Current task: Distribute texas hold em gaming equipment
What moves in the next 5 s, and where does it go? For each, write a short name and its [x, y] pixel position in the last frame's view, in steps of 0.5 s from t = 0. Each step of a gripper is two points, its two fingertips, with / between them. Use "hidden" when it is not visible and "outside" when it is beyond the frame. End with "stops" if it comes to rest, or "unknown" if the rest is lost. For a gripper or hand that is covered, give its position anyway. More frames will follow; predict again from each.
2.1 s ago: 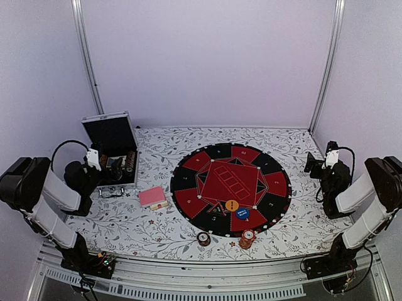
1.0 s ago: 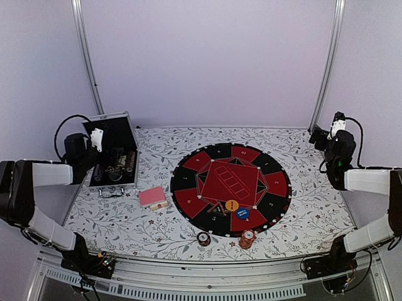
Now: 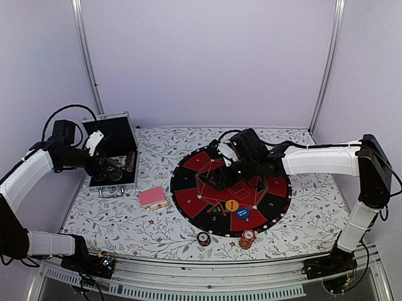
black and red triangular marker: [217, 209] [217, 209] [217, 209] [217, 209] [214, 208] [192, 197] [186, 194] stops
robot's left gripper: [104, 156]/[118, 169] [104, 154]/[117, 167] [104, 152]/[117, 165] [104, 148]/[117, 162] stops
robot's right gripper: [207, 181]/[222, 172] [209, 204]/[221, 194] [212, 217]/[225, 206] [216, 220]/[226, 210] [214, 216]/[220, 209] [196, 205]/[200, 200] [187, 200]/[196, 192] [213, 194]/[229, 183] [226, 213]/[244, 200] [226, 211]/[238, 202] [231, 199]/[240, 193]

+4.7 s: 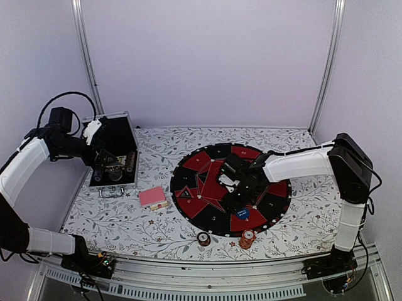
orange big blind button: hidden [229, 189] [229, 189] [229, 189] hidden hidden hidden hidden [229, 166] hidden hidden
robot's right gripper: [227, 209]/[237, 202] [233, 183]/[242, 179] [230, 170]/[246, 165] [218, 184]/[235, 176] [222, 194]/[236, 186] [224, 191]/[233, 186] [233, 174]/[243, 171] [235, 160]/[244, 157] [238, 163]/[252, 159] [224, 168]/[238, 164] [226, 166]/[237, 162]

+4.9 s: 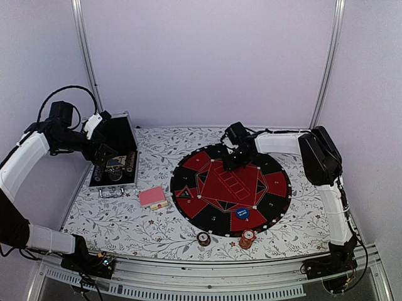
blue small blind button: [242, 213] [242, 213] [242, 213] [242, 213] [242, 213] [242, 213] [243, 213] [244, 213] [250, 215] [260, 218] [260, 217]
robot's right gripper: [226, 166]/[237, 162] [233, 159]/[243, 156] [235, 162]/[251, 157] [232, 197]/[244, 190] [234, 209]/[245, 202] [237, 214]/[248, 206] [236, 213]/[248, 205] [235, 213]/[246, 206] [242, 215]/[252, 208] [252, 216]/[263, 210] [244, 198]/[263, 189]

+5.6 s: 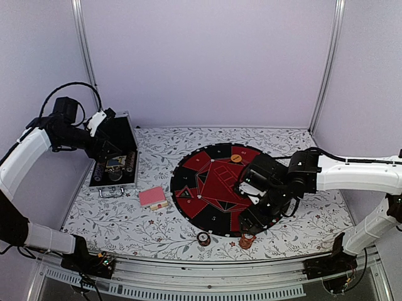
small stack of red poker chips: [249, 236] hidden hidden hidden hidden hidden hidden hidden hidden [271, 205] hidden
robot's right gripper: [241, 231]/[261, 215] [239, 241]/[257, 226] [239, 243]/[254, 230] [241, 242]/[252, 232] [243, 241]/[252, 233] [243, 237]/[251, 230] [245, 217]/[255, 211] [263, 205]/[273, 201] [266, 207]/[275, 204] [263, 206]/[279, 201] [244, 203]/[264, 192]

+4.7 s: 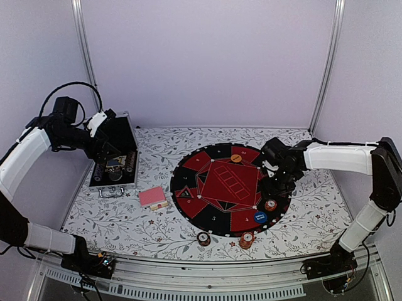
robot's right gripper: [262, 197]/[278, 192] [235, 224]/[255, 209] [239, 239]/[258, 224] [238, 242]/[254, 229] [239, 243]/[253, 232] [241, 243]/[253, 233] [243, 241]/[251, 234] [238, 231]/[246, 224] [234, 177]/[244, 173] [244, 161]/[253, 159] [246, 157]/[255, 155]

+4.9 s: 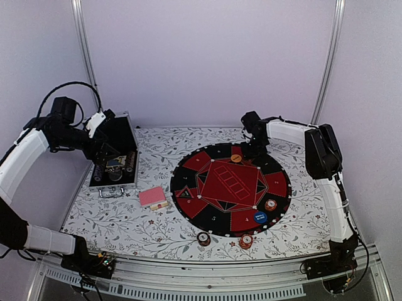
robot's right gripper: [246, 158]/[254, 156] [245, 156]/[256, 154] [243, 146]/[258, 143] [230, 187]/[250, 176] [232, 238]/[254, 224] [237, 247]/[256, 234] [237, 247]/[251, 237] [239, 244]/[249, 238] [237, 238]/[247, 232] [210, 219]/[219, 212] [191, 213]/[199, 207]

